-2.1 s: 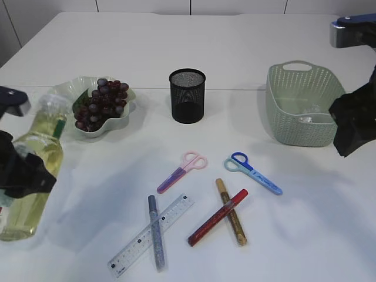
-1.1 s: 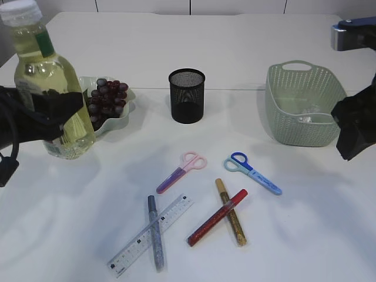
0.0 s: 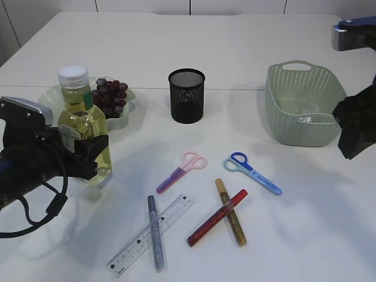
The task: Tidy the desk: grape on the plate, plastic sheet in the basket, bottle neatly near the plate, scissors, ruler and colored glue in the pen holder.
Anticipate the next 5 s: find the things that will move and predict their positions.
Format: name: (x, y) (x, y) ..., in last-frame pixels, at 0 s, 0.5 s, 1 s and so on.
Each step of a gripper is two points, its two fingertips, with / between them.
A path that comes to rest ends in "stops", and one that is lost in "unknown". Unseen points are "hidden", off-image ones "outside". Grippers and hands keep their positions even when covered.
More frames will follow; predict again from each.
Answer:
robot's left gripper: (84, 131)/(106, 138) (90, 137)/(111, 144) (83, 132)/(105, 137) (85, 134)/(113, 142) (78, 108)/(110, 117) (47, 47)/(83, 55) (14, 45)/(45, 47) (3, 138)/(32, 141) outside/(15, 161) outside/(15, 190) outside/(6, 207)
robot's right gripper: (347, 153)/outside (346, 152)/outside (344, 152)/outside (344, 152)/outside (345, 150)/outside (341, 145)/outside (340, 145)/(375, 136) (331, 147)/(367, 140) (323, 148)/(359, 143) (277, 130)/(306, 124) (239, 152)/(259, 140)

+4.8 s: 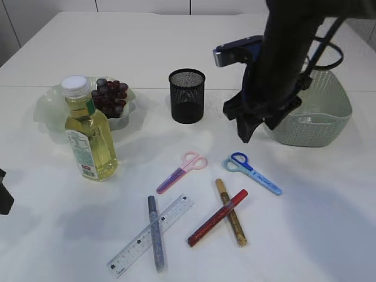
blue scissors: (251, 173) (251, 173) (251, 173) (251, 173) (251, 173) (247, 175) (242, 165) (215, 121) (186, 61) (178, 44) (180, 56)
robot's right gripper: (244, 137)/(268, 126) (239, 164)/(258, 151) (237, 176)/(253, 164) (236, 179)/(252, 167) (235, 182)/(250, 171) (240, 177)/(246, 173) (237, 169)/(243, 164) (213, 125)/(219, 123) (178, 55)/(184, 55) (172, 42)/(178, 41) (174, 55)/(180, 51)

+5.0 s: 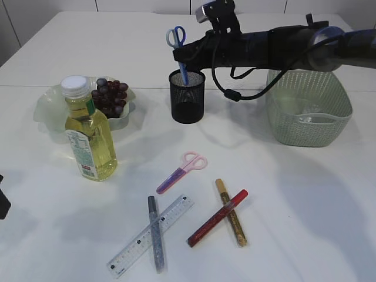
blue scissors: (180, 52) (187, 93) (186, 94) (186, 94) hidden hidden hidden hidden hidden hidden hidden
robot's left gripper: outside/(3, 211) outside/(3, 211) outside/(1, 216) outside/(4, 215) outside/(12, 208) outside/(18, 199) stops
robot's right gripper: (174, 54)/(180, 51) (172, 54)/(183, 49) (199, 69)/(212, 65) (203, 85)/(224, 84) (155, 94)/(179, 101) (163, 128)/(180, 139) (165, 156)/(182, 167) (167, 162)/(183, 172) (170, 163)/(187, 173) (172, 165)/(188, 174) (176, 163)/(192, 172)

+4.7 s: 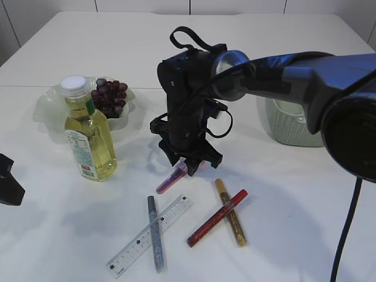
pink scissors: (183, 171) (183, 171) (183, 171) (184, 172) (185, 173) (182, 172) (177, 169) (172, 166) (172, 126) (172, 83) (189, 63)
robot's left gripper: outside/(18, 198) outside/(18, 197) outside/(19, 195) outside/(19, 194) outside/(19, 194) outside/(19, 194) outside/(19, 194) outside/(19, 194) outside/(19, 194) outside/(17, 196) outside/(13, 206)
robot's right gripper: (174, 163)/(190, 173) (177, 164)/(194, 173) (172, 164)/(188, 174) (167, 167)/(183, 177) (177, 172)/(189, 179) (178, 172)/(186, 176) (176, 173)/(184, 177) (168, 167)/(176, 170) (163, 134)/(172, 137) (167, 82)/(175, 86) (186, 59)/(193, 63)

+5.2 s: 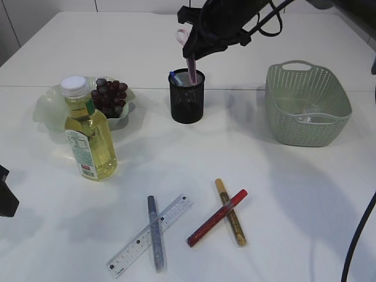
pink scissors: (189, 55) (188, 30) (184, 41) (182, 55) (183, 61) (183, 92) stops
robot's left gripper: outside/(12, 209) outside/(10, 214) outside/(6, 222) outside/(1, 228) outside/(0, 229) outside/(0, 229) outside outside outside outside outside
robot's right gripper: (186, 54)/(193, 57) (183, 27)/(190, 28) (182, 40)/(188, 39) (178, 55)/(184, 53) (177, 56)/(185, 54) (182, 61)/(191, 59) (205, 44)/(215, 45) (204, 28)/(217, 28) (217, 116)/(231, 112) (263, 152)/(278, 145) (265, 163)/(280, 156)

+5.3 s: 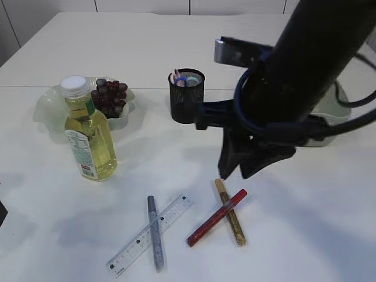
clear plastic ruler: (150, 236) (150, 236) (150, 236) (150, 236) (150, 236) (149, 236) (149, 237) (148, 238) (149, 239) (156, 224) (166, 204)
robot's right gripper: (228, 171)/(247, 171) (162, 184)/(186, 196) (167, 193)/(188, 206) (155, 181)/(179, 194) (160, 195)/(184, 208) (163, 203)/(186, 216) (163, 207)/(185, 221) (165, 204)/(182, 215) (167, 207)/(181, 216) (162, 200)/(178, 208) (170, 168)/(186, 174)

